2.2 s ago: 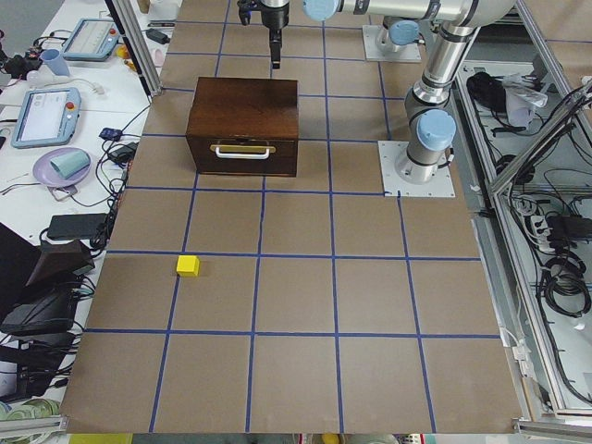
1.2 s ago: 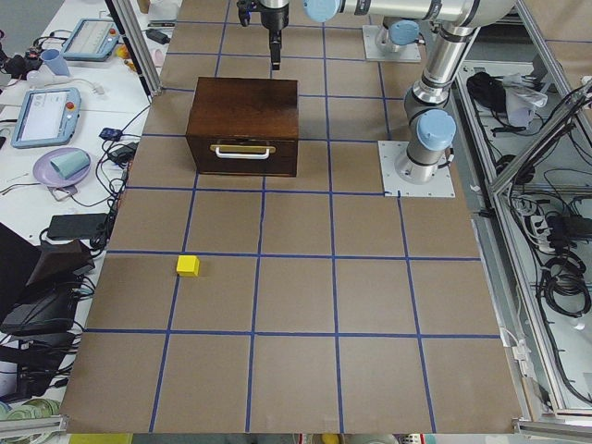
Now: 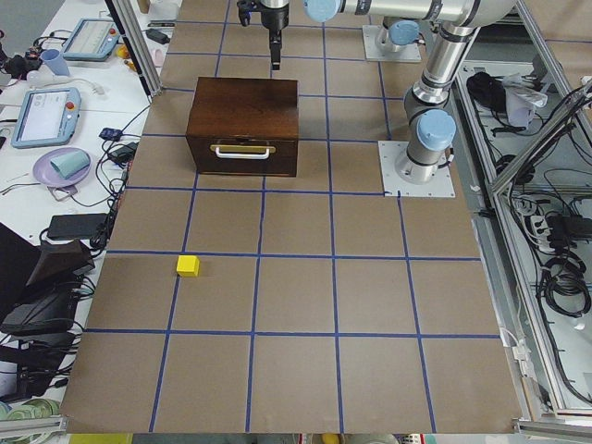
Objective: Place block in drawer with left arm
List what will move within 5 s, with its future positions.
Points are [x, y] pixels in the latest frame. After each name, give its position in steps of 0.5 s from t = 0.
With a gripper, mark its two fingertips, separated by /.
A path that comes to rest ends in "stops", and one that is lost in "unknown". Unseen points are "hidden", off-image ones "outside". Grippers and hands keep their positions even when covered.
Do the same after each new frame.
robot's left gripper: [276, 70]/[276, 50] [275, 75]/[274, 55] [268, 97]/[270, 76] [260, 135]/[264, 111] [247, 163]/[251, 138] [244, 174]/[246, 148] [245, 178]/[246, 151] [246, 177]/[246, 150] [244, 179]/[244, 153] stops

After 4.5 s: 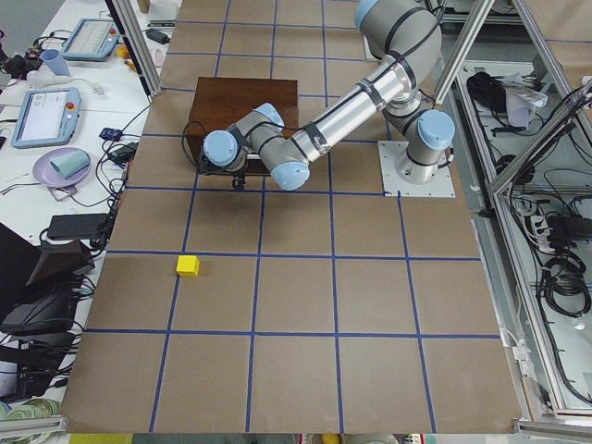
wooden drawer with white handle: [242, 156] [242, 156] [242, 157] [242, 160] [241, 163] [241, 165] [241, 166] stops
robot's left gripper: [243, 181]/[243, 155] [243, 180]/[244, 157] [242, 182]/[243, 161] [242, 186]/[243, 166] [243, 191]/[244, 172] [243, 194]/[244, 175] [244, 200]/[244, 181] [246, 206]/[246, 187] [248, 213]/[249, 193] [247, 214]/[247, 194] [240, 214]/[241, 193]

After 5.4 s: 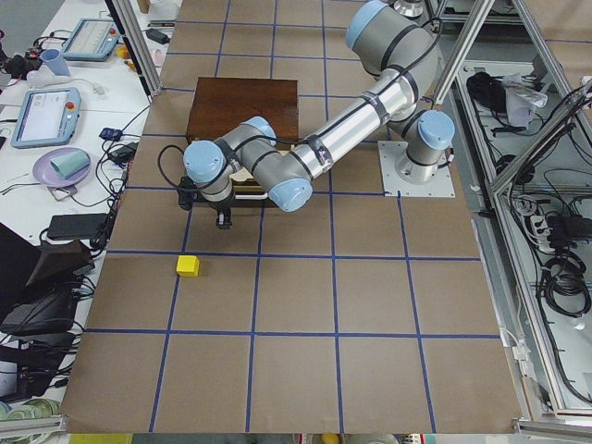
yellow block: [188, 265] [188, 265] [188, 265] [188, 265] [188, 265] [188, 265] [188, 265] [192, 257] [196, 248] [204, 226] [216, 191]
robot's left gripper: [230, 223]/[231, 202] [210, 242]/[212, 221] [192, 260]/[195, 237] [187, 267]/[190, 244] [183, 270]/[187, 247] [186, 274]/[190, 252] [188, 275]/[192, 254] [189, 272]/[192, 257] [193, 261]/[196, 245] [204, 235]/[207, 219] [213, 195]/[216, 180]

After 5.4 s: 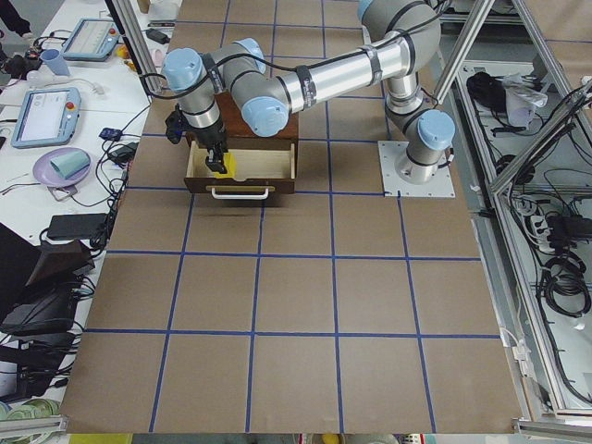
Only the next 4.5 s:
yellow block: [224, 166] [230, 163] [235, 160] [234, 164] stops
robot's left gripper: [223, 174]/[225, 160] [235, 161]/[236, 148] [236, 167]/[236, 154] [235, 170]/[236, 157] [234, 169]/[235, 147] [245, 142]/[245, 119] [258, 104]/[259, 82] [266, 83]/[266, 63] [267, 75]/[267, 56] [268, 74]/[267, 55]

